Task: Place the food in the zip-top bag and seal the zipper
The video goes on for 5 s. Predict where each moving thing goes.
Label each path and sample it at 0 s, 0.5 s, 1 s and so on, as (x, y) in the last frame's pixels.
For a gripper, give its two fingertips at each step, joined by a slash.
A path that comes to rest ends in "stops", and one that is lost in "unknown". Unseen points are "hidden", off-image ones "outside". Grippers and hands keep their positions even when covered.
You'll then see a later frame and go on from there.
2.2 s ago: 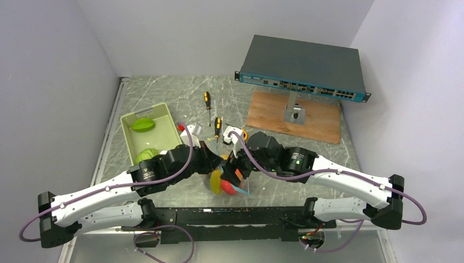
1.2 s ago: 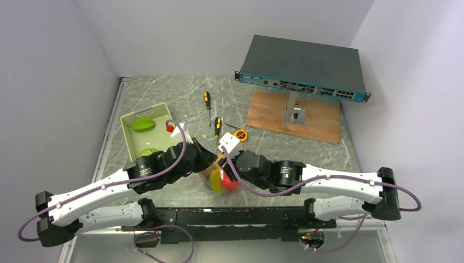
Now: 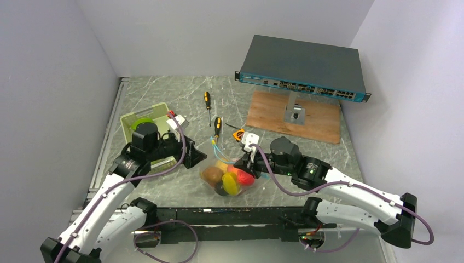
clear zip-top bag of toy food: (228, 175) (228, 176) (229, 176) (229, 177) (229, 177) (229, 177) (229, 177) (228, 171) (227, 165) (225, 163) (224, 162)
robot's left gripper: (194, 143)/(206, 155) (207, 144)/(209, 153) (210, 150)/(209, 157) (209, 153)/(209, 153) (209, 153)/(209, 153) (209, 153)/(209, 153) (210, 152)/(210, 152) (206, 149)/(206, 149) (201, 144)/(201, 144) stops
robot's right gripper: (234, 165)/(234, 164) (233, 167)/(233, 167) (233, 167)/(233, 167) (230, 169)/(235, 158) (213, 152)/(219, 143) (207, 149)/(209, 145) (208, 148)/(208, 147) (217, 152)/(218, 151) (235, 155)/(235, 154) (248, 159)/(248, 159) (254, 161)/(254, 161)

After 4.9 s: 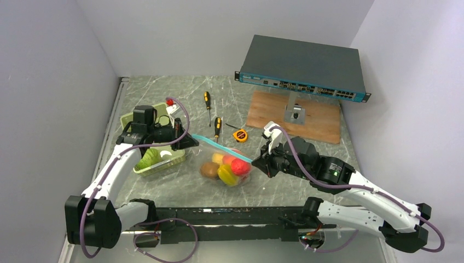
clear zip-top bag of toy food: (224, 162) (221, 161) (222, 162) (223, 163) (228, 162) (256, 153) (281, 156) (268, 161) (255, 166) stops
robot's left gripper: (198, 143)/(198, 143) (196, 141)/(196, 141) (198, 142)/(198, 142) (201, 144)/(201, 144) (201, 145)/(201, 145) (192, 132)/(199, 142) (177, 124)/(190, 134) (168, 122)/(184, 130) (166, 123)/(183, 130) (160, 122)/(179, 130) (128, 116)/(155, 125)
robot's right gripper: (254, 161)/(254, 161) (241, 162)/(251, 152) (217, 152)/(228, 140) (217, 145)/(219, 143) (221, 149)/(221, 149) (249, 137)/(249, 137) (288, 136)/(289, 136) (251, 145)/(251, 145) (232, 156)/(240, 153) (238, 144)/(256, 137) (295, 116)/(320, 112)

